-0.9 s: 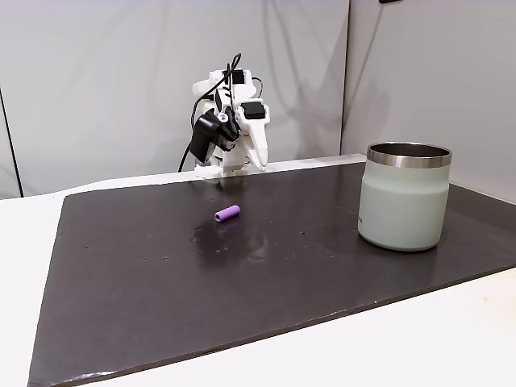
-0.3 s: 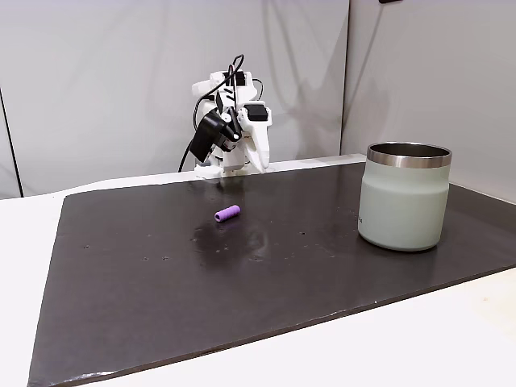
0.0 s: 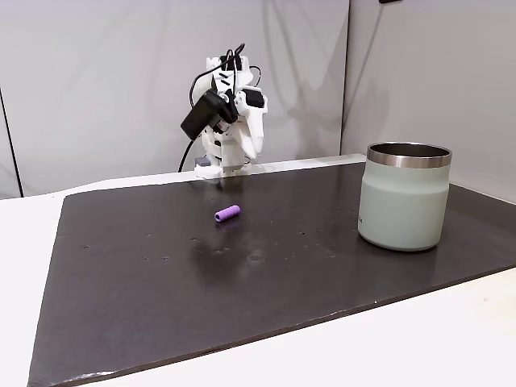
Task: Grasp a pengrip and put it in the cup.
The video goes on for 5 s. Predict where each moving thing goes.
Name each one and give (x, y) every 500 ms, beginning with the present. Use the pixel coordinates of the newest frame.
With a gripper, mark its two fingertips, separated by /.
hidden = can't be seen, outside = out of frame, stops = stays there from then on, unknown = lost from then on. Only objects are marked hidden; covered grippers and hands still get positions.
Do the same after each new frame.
purple pen grip: (227, 214) (227, 214) (227, 214) (227, 214) (227, 214) (227, 214) (227, 214) (227, 214) (221, 211) (230, 179) (269, 131)
white robot gripper: (258, 154)/(254, 159) (223, 140)/(219, 145) (202, 136)/(197, 138) (202, 146)/(197, 144) (211, 159)/(204, 157) (238, 175)/(215, 169) (248, 204)/(221, 191) (238, 219)/(219, 206) (223, 218)/(214, 209) (229, 185)/(223, 179) (270, 134)/(261, 134)

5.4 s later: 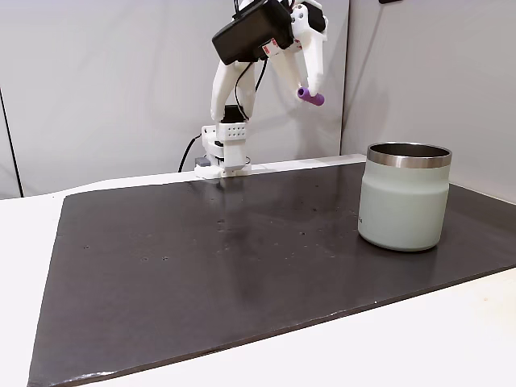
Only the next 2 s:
purple pen grip: (310, 96) (340, 88) (401, 97) hidden hidden
white robot gripper: (313, 95)/(301, 99) (341, 85)/(331, 95) (403, 94)/(393, 105) (427, 75)/(403, 101) (446, 60)/(410, 98)

